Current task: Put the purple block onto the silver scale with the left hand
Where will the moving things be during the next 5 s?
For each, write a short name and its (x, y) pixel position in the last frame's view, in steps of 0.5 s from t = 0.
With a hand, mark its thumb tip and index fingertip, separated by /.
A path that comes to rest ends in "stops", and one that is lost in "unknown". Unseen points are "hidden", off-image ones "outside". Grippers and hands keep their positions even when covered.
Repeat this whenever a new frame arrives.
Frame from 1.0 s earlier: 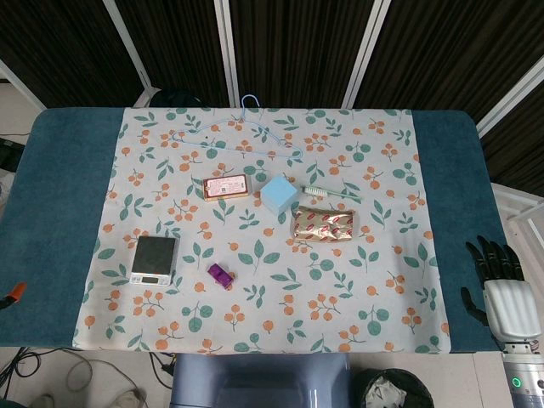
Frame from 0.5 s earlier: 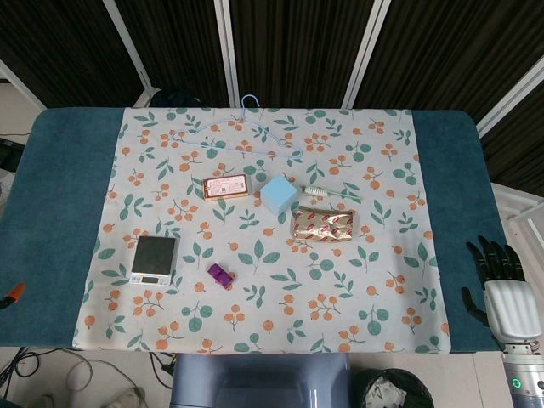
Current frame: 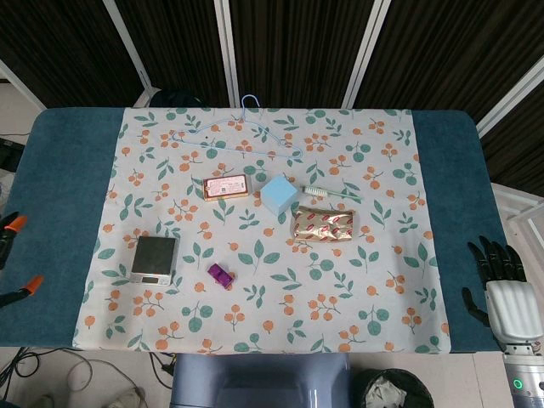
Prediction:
purple block: (220, 275) (220, 275) (220, 275) (220, 275) (220, 275) (220, 275) (218, 273) (197, 258) (150, 249) stops
left robot hand: (41, 276)/(25, 218) (112, 273)/(139, 221) (164, 277)/(195, 235) (196, 284)/(224, 251) (212, 287)/(240, 258) (214, 285)/(239, 263) (211, 282)/(235, 263) (192, 269)/(211, 248) (150, 259)/(160, 239) (143, 261)/(154, 237) (143, 259)/(158, 220)
right robot hand: (465, 288)/(469, 243) (462, 289)/(466, 245) (462, 289)/(466, 245) (464, 289)/(468, 244) (470, 287)/(476, 242) (473, 286)/(480, 241) (473, 286)/(481, 241) (472, 286)/(478, 241) stops

